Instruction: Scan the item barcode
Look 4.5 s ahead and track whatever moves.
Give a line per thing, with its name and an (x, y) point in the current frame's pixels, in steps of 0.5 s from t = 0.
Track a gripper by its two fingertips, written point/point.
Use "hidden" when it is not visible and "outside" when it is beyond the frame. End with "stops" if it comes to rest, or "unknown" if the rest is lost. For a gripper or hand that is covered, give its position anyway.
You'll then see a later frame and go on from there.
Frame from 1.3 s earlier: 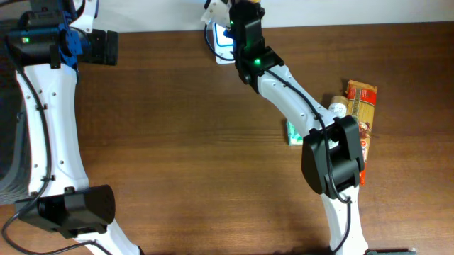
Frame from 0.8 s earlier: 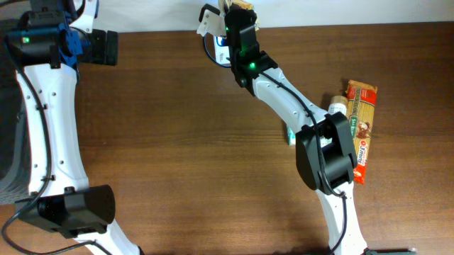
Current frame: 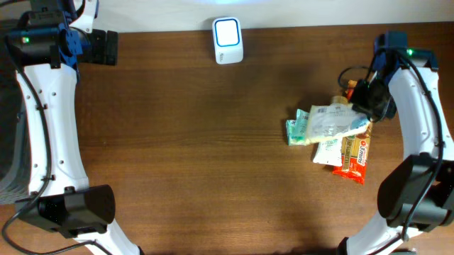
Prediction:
small teal packet: (299, 130) (288, 131) stops
robot's left gripper: (67, 42)/(112, 47) (67, 42)/(112, 47) (67, 42)/(112, 47) (67, 42)/(112, 47) (67, 42)/(112, 47) (88, 63)/(134, 70) (119, 157)/(158, 166) stops
robot's right gripper: (356, 111)/(366, 115) (331, 90)/(376, 93) (347, 107)/(397, 109) (325, 145)/(364, 143) (318, 153)/(354, 152) stops

